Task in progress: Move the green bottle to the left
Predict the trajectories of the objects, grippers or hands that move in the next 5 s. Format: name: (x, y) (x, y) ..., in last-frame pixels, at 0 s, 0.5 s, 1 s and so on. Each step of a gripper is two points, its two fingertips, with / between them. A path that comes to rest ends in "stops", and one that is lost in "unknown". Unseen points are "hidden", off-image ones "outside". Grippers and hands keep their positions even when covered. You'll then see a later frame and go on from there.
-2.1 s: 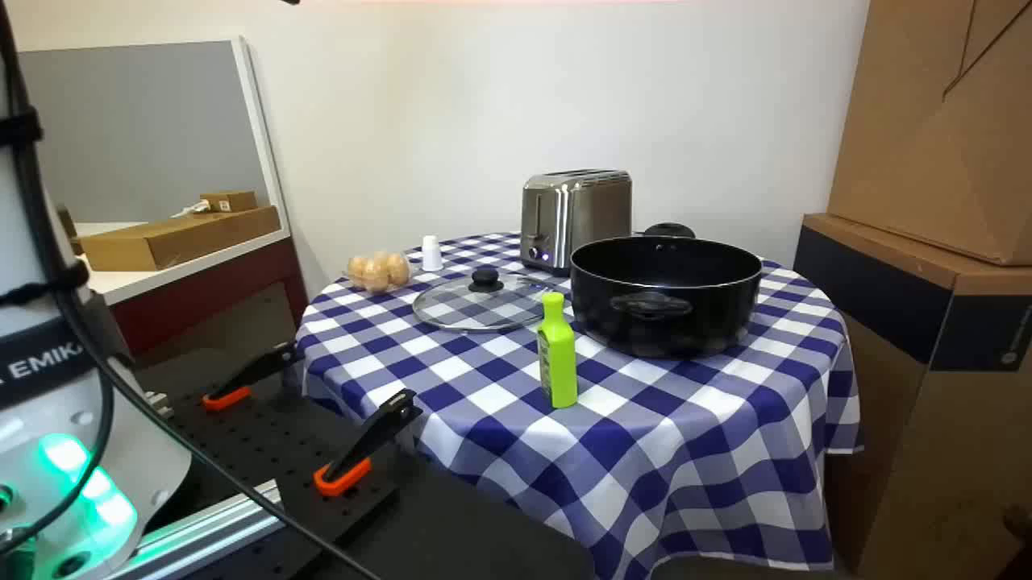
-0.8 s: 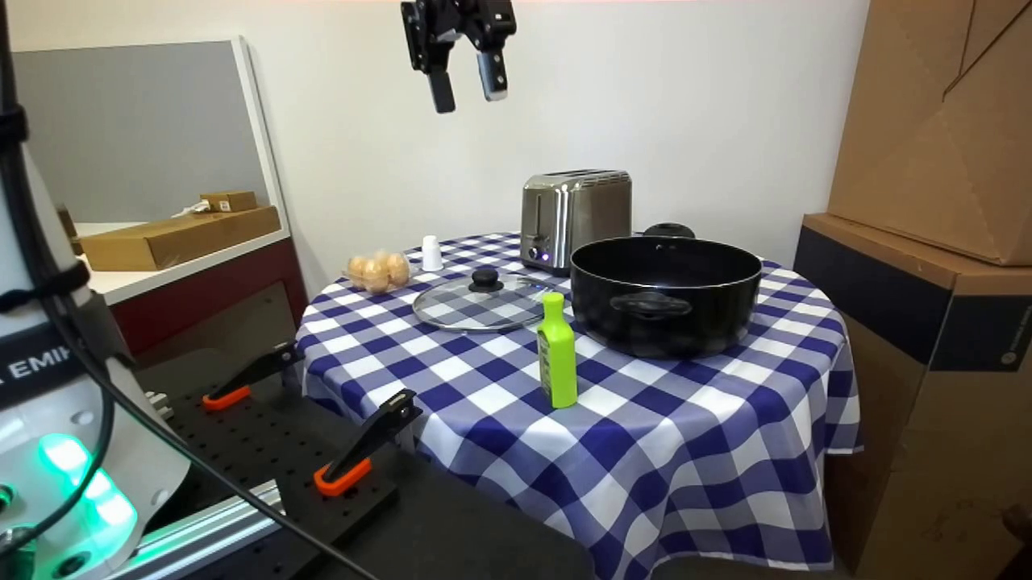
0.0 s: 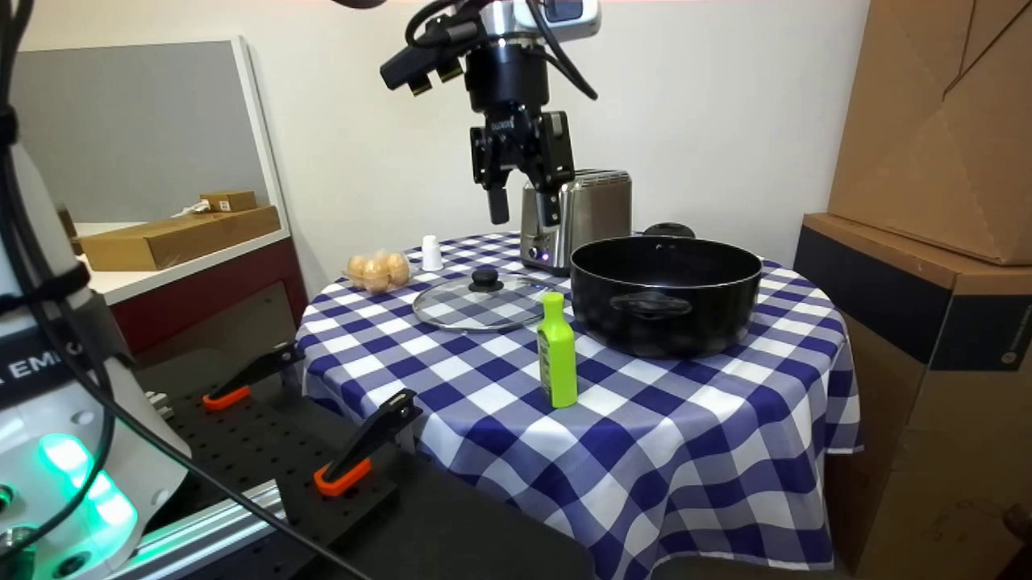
green bottle: (556, 353) (556, 353) (556, 353) (556, 353) (556, 353) (562, 347) (573, 306) (554, 170) (535, 81) (526, 58) (513, 92)
gripper: (552, 232)/(506, 225) (557, 289)/(512, 275) (576, 321)/(535, 304) (587, 326)/(545, 312) (585, 354)/(545, 339) (577, 360)/(556, 352) (588, 321)/(564, 316) (582, 176)/(555, 179) (542, 54)/(516, 61) (546, 62)/(521, 68) (529, 94)/(505, 101)

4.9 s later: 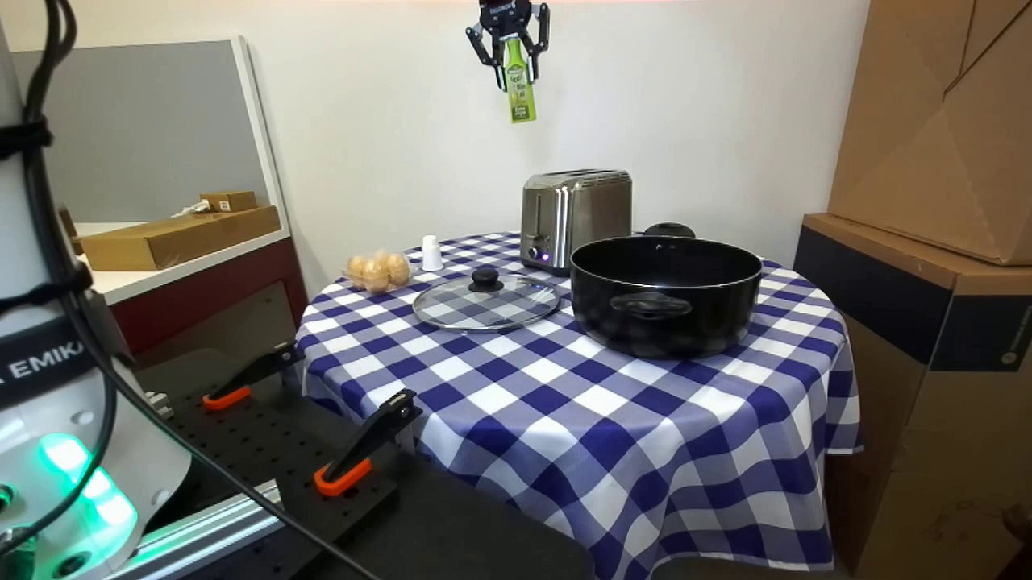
green bottle: (518, 82) (499, 120) (487, 142) (487, 142) (480, 145) (475, 168) (471, 193) (461, 209) (454, 221) (458, 228) (457, 230)
gripper: (535, 84)/(511, 91) (516, 120)/(492, 129) (503, 142)/(480, 150) (503, 142)/(480, 150) (493, 142)/(473, 150) (488, 167)/(469, 174) (484, 193)/(466, 199) (465, 210)/(446, 216) (467, 220)/(448, 226) (469, 228)/(451, 233) (467, 229)/(449, 233)

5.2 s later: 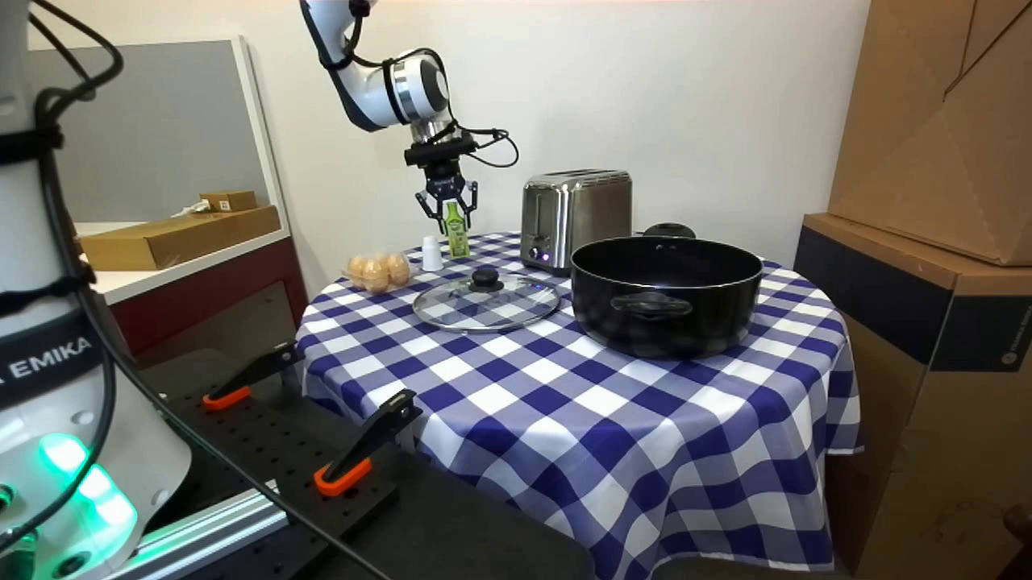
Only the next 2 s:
gripper: (467, 231)/(449, 235) (467, 238)/(449, 243) (474, 232)/(442, 239) (487, 206)/(450, 215) (507, 153)/(466, 161)

